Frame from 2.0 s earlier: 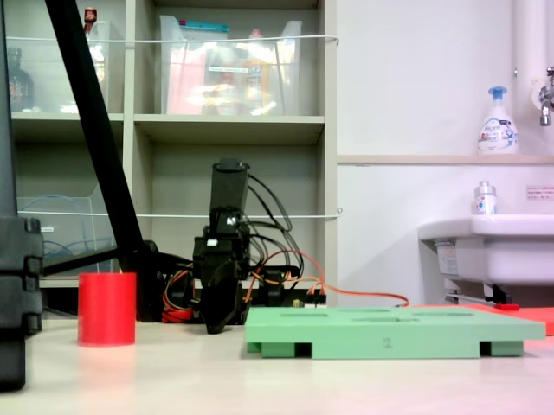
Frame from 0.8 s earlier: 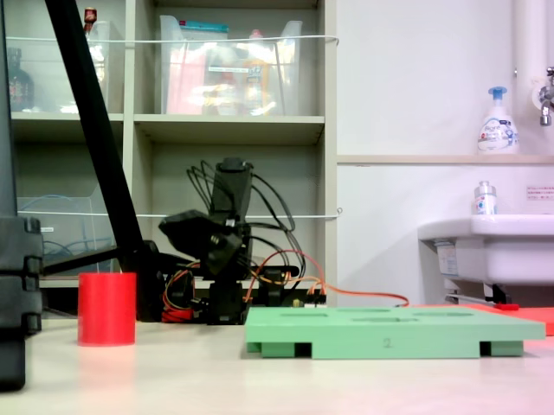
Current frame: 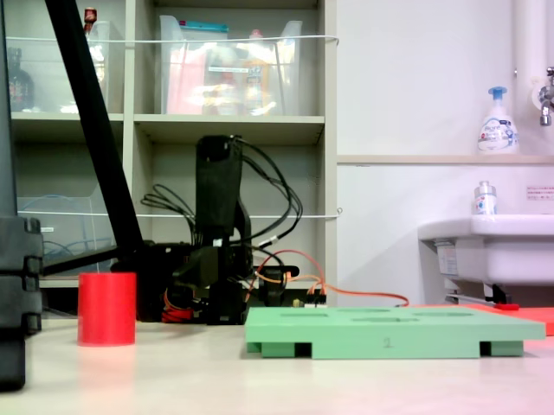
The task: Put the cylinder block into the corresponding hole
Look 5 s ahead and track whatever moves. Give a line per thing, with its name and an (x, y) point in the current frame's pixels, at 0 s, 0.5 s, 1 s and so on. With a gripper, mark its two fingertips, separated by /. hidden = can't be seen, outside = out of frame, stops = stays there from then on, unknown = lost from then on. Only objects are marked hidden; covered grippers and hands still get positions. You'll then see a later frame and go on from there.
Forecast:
red cylinder block: (107, 309) (107, 309) (110, 309) (112, 309) (107, 311) (99, 313) (96, 314) (96, 314) (97, 314) (97, 314) (106, 313)
black robot gripper: (173, 276)/(113, 270) (157, 305)/(108, 298) (157, 310)/(109, 302) (157, 314)/(109, 305) (152, 314)/(106, 306) (144, 311)/(102, 303) (139, 311)/(100, 304) (133, 306)/(95, 306) (130, 305)/(94, 305) (121, 300)/(89, 302) (128, 301)/(95, 301)

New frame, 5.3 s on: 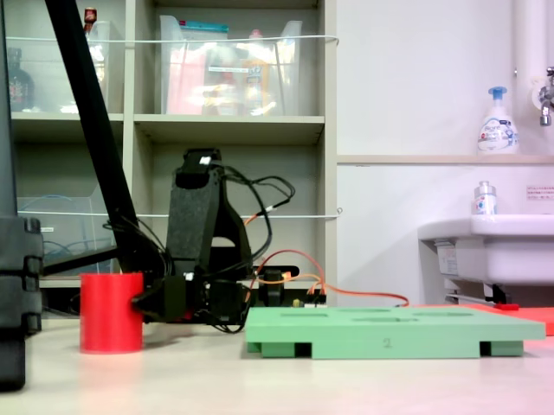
red cylinder block: (112, 313) (191, 232) (294, 214) (343, 239) (360, 266) (371, 281) (374, 282) (368, 279) (359, 279) (361, 280) (367, 280)
black robot gripper: (132, 302)/(98, 300) (220, 225)/(156, 227) (325, 206)/(263, 208) (372, 230)/(320, 232) (389, 259)/(341, 262) (401, 278)/(356, 280) (404, 279)/(358, 281) (397, 275)/(352, 278) (385, 271)/(341, 274) (388, 272)/(343, 275) (395, 273)/(350, 276)

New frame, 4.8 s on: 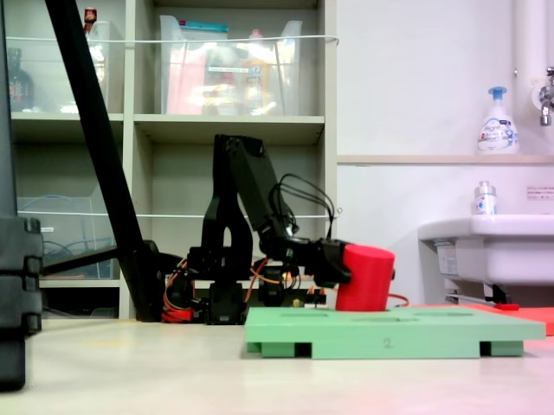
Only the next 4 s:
red cylinder block: (365, 280) (369, 278) (369, 282) (367, 291) (365, 300) stops
black robot gripper: (393, 274)/(348, 277) (396, 271)/(352, 274) (397, 276)/(353, 278) (381, 274)/(331, 275) (354, 264)/(296, 264) (267, 262)/(214, 236) (216, 301)/(193, 284) (215, 329)/(208, 329) (214, 332)/(208, 332)

